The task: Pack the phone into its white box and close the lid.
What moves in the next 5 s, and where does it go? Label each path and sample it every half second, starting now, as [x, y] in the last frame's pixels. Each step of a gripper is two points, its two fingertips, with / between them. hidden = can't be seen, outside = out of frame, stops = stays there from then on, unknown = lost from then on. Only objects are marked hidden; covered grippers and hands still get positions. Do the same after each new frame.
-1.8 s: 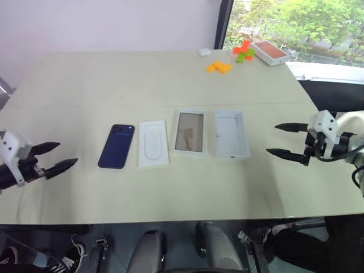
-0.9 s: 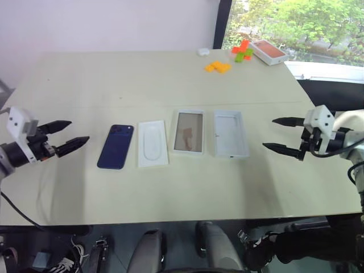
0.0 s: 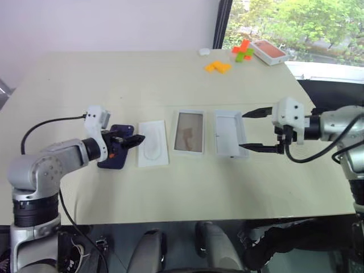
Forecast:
white insert tray: [154, 143] [154, 143] [154, 143] [154, 143] [158, 132] [172, 122] [190, 128] stops
left gripper: [135, 137]/[145, 137] [140, 140]/[148, 136] [143, 143]/[151, 139] [144, 146]/[151, 142] [146, 136]/[148, 134] [160, 125]/[162, 123] [179, 130]/[181, 128] [181, 131]/[183, 130] [179, 132]/[181, 130] [182, 131]/[189, 127] [182, 126]/[187, 123]
right gripper: [242, 116]/[238, 145] [231, 114]/[227, 143] [230, 113]/[226, 141] [229, 111]/[225, 140] [230, 113]/[225, 141] [234, 118]/[227, 145] [237, 123]/[229, 149] [240, 124]/[232, 149] [241, 123]/[233, 148] [242, 120]/[233, 146] [240, 118]/[231, 143]

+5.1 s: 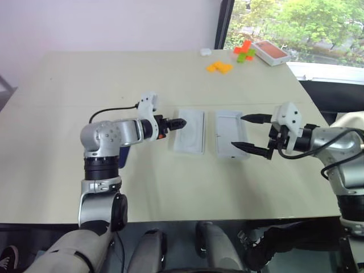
dark blue phone: [117, 146] [117, 146] [117, 146] [117, 146] [117, 146] [117, 146] [117, 146] [116, 146] [114, 147] [121, 149] [129, 152]
left gripper: [181, 125]/[187, 122] [182, 125]/[187, 122] [186, 130]/[187, 139] [190, 133]/[189, 143] [176, 109]/[187, 116] [148, 117]/[162, 128] [117, 123]/[128, 138] [96, 131]/[109, 136] [101, 140]/[109, 138] [111, 144]/[118, 140] [118, 150]/[124, 146]
right gripper: [240, 118]/[231, 143] [235, 111]/[225, 136] [236, 110]/[226, 135] [237, 109]/[226, 134] [234, 107]/[223, 132] [226, 108]/[216, 134] [204, 119]/[198, 144] [181, 118]/[176, 134] [154, 131]/[154, 136] [149, 140]/[149, 143] [143, 152]/[144, 154]

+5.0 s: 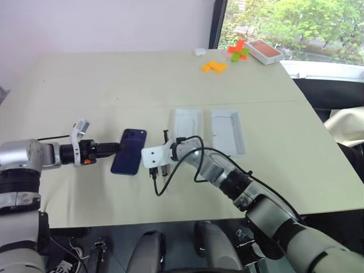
dark blue phone: [129, 152] [134, 154] [136, 153] [138, 151] [138, 150] [138, 149] [138, 148] [138, 148] [138, 147] [140, 150] [142, 149]
left gripper: [118, 150]/[124, 146] [121, 156]/[127, 149] [126, 158]/[133, 150] [125, 152]/[131, 144] [125, 150]/[131, 142] [126, 148]/[135, 141] [127, 147]/[138, 140] [127, 148]/[139, 141] [127, 144]/[139, 138] [128, 151]/[140, 144] [132, 152]/[143, 145]
right gripper: [143, 152]/[144, 154] [144, 151]/[145, 153] [147, 149]/[147, 151] stops

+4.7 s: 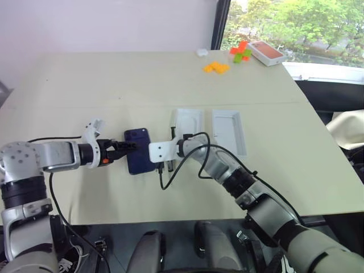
dark blue phone: [140, 151] [143, 148] [145, 146] [144, 144] [142, 143] [137, 142] [134, 141] [130, 142] [127, 144] [132, 143] [139, 136]
left gripper: [128, 152]/[140, 146] [134, 151]/[145, 144] [138, 151]/[148, 143] [138, 153]/[147, 146] [139, 150]/[147, 145] [135, 149]/[145, 144] [131, 152]/[142, 146] [127, 153]/[138, 147] [126, 153]/[137, 148] [129, 156]/[138, 152] [136, 153]/[140, 150]
right gripper: [151, 148]/[152, 151] [148, 150]/[149, 153] [146, 152]/[147, 154] [146, 149]/[147, 151] [145, 144]/[146, 147] [139, 145]/[139, 147] [135, 145]/[135, 148] [132, 146]/[132, 148] [142, 143]/[142, 145] [168, 137]/[168, 139] [193, 131]/[193, 134]

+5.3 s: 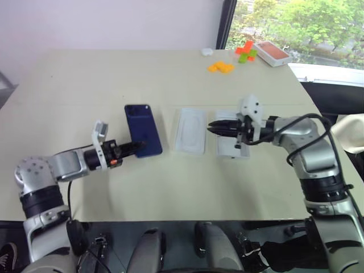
dark blue phone: [143, 130] [169, 116] [181, 118] [188, 128] [187, 127] [190, 127] stops
left gripper: [142, 147]/[146, 144] [167, 130]/[171, 128] [177, 132]/[182, 130] [181, 133]/[187, 130] [178, 129]/[187, 123] [180, 129]/[191, 124] [178, 128]/[187, 123] [170, 125]/[177, 122] [160, 122]/[168, 127] [151, 118]/[162, 132] [152, 119]/[163, 133]
right gripper: [208, 125]/[207, 129] [226, 123]/[220, 148] [228, 118]/[219, 142] [227, 117]/[218, 142] [224, 117]/[215, 142] [222, 117]/[214, 141] [221, 116]/[213, 141] [220, 115]/[211, 140] [220, 115]/[210, 135] [218, 114]/[208, 131] [221, 132]/[214, 139]

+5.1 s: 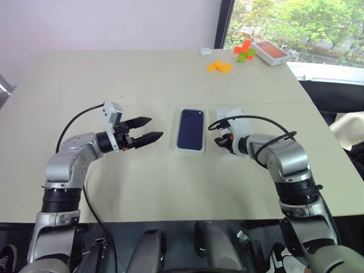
white box lid: [234, 133] [239, 133] [239, 135] [241, 134] [242, 133] [243, 133] [218, 113] [190, 95] [173, 96] [166, 109] [163, 117]
left gripper: [152, 119]/[163, 133] [155, 120]/[167, 134] [159, 121]/[169, 137] [159, 125]/[168, 143] [160, 128]/[169, 146] [161, 131]/[171, 150] [151, 125]/[162, 141] [140, 117]/[151, 131] [132, 112]/[144, 124] [134, 113]/[144, 122] [143, 117]/[144, 118]
right gripper: [221, 135]/[215, 140] [230, 142]/[230, 147] [229, 140]/[230, 143] [227, 137]/[228, 139] [226, 138]/[227, 140] [225, 139]/[226, 141] [205, 113]/[207, 115] [183, 88]/[185, 90] [169, 87]/[171, 89] [161, 101]/[163, 103] [156, 110]/[158, 111]

